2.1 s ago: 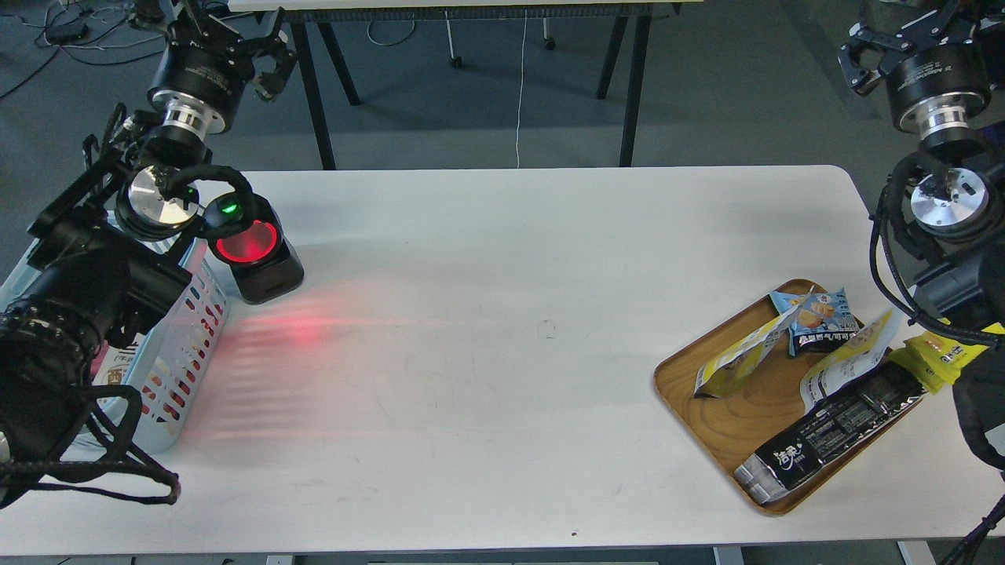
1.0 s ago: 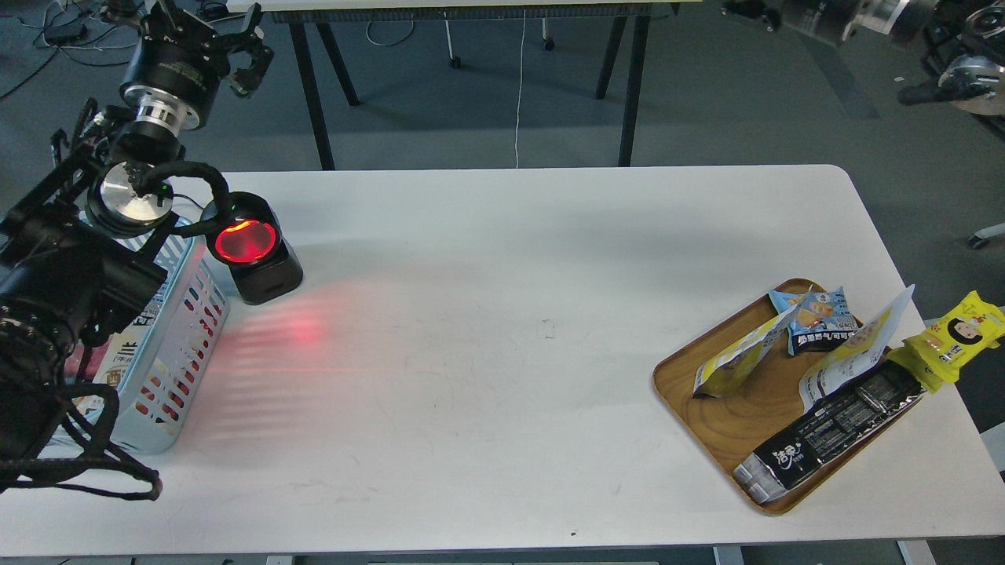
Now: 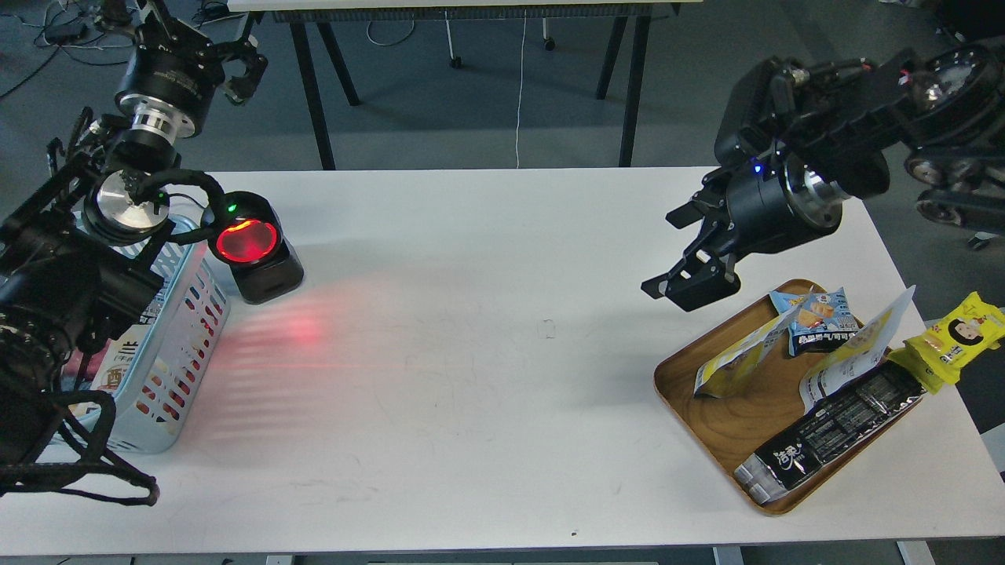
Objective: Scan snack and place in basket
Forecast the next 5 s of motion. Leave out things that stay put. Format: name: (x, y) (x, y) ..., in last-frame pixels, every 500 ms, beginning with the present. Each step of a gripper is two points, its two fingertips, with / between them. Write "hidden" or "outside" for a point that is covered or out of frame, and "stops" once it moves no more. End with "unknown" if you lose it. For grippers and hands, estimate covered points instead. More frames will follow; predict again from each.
yellow and white snack pouch: (748, 352) (745, 350) (743, 349) (740, 347) (682, 309) (546, 295) (471, 317) (479, 312) (488, 312) stops
robot's left gripper: outside/(259, 24) outside/(259, 25) outside/(257, 25) outside/(256, 26) outside/(254, 26) outside/(255, 24) outside/(253, 25) outside/(252, 30) outside/(238, 17) outside (533, 91)/(489, 83)
robot's right gripper: (651, 294)/(674, 231) (719, 359)/(725, 289) (758, 351)/(763, 305) (759, 328)/(759, 327) (719, 259)/(719, 259) (557, 269)/(557, 269) (479, 290)/(479, 290) (483, 314)/(487, 265) (487, 236)/(511, 169) (664, 74)/(704, 84) outside/(817, 34)

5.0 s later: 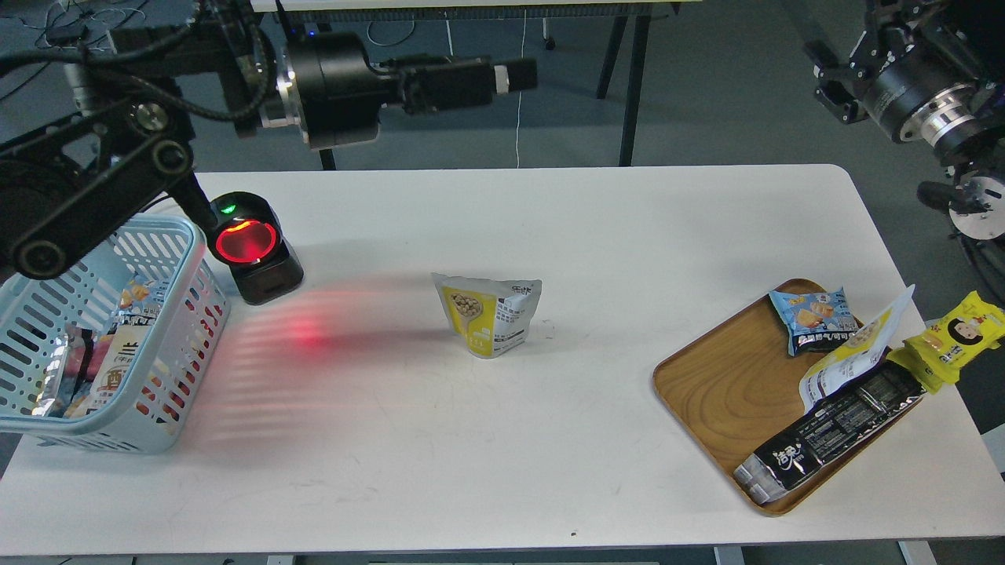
yellow and white snack pouch: (488, 312) (488, 312) (489, 313) (477, 310) (404, 286) (323, 264) (312, 268) (302, 272) (306, 281) (291, 270) (289, 263)
robot's left gripper: (523, 67)/(481, 70) (528, 293)/(503, 235) (512, 299)/(499, 271) (501, 288)/(501, 288) (462, 276)/(462, 276) (325, 230)/(325, 230) (298, 225)/(298, 225) (314, 236)/(314, 236) (321, 252)/(321, 252) (303, 236)/(303, 236) (302, 230)/(302, 230)
robot's right gripper: outside/(810, 37) (922, 5)/(847, 63) (921, 5)/(839, 58) outside/(846, 50) outside/(866, 22) outside/(865, 19) outside/(865, 17) outside/(867, 14) outside/(870, 2) outside outside

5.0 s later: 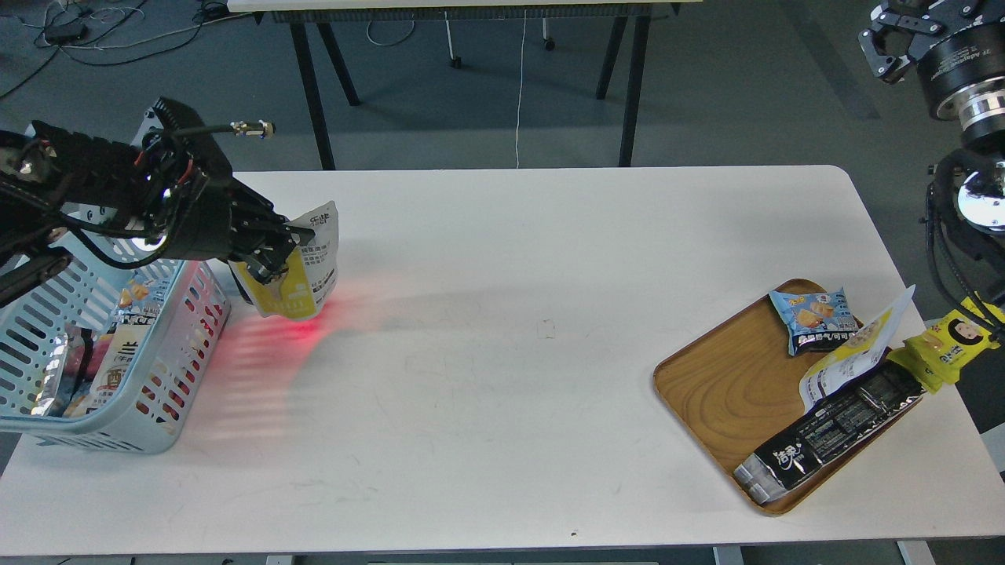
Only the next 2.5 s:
yellow and white snack pouch: (289, 264) (295, 245) (144, 189) (79, 210) (107, 240) (134, 270)
robot's left gripper: (302, 230)/(302, 230) (304, 209)/(304, 209) (129, 111)/(129, 111) (78, 194)/(65, 185) (151, 155)/(92, 142) outside

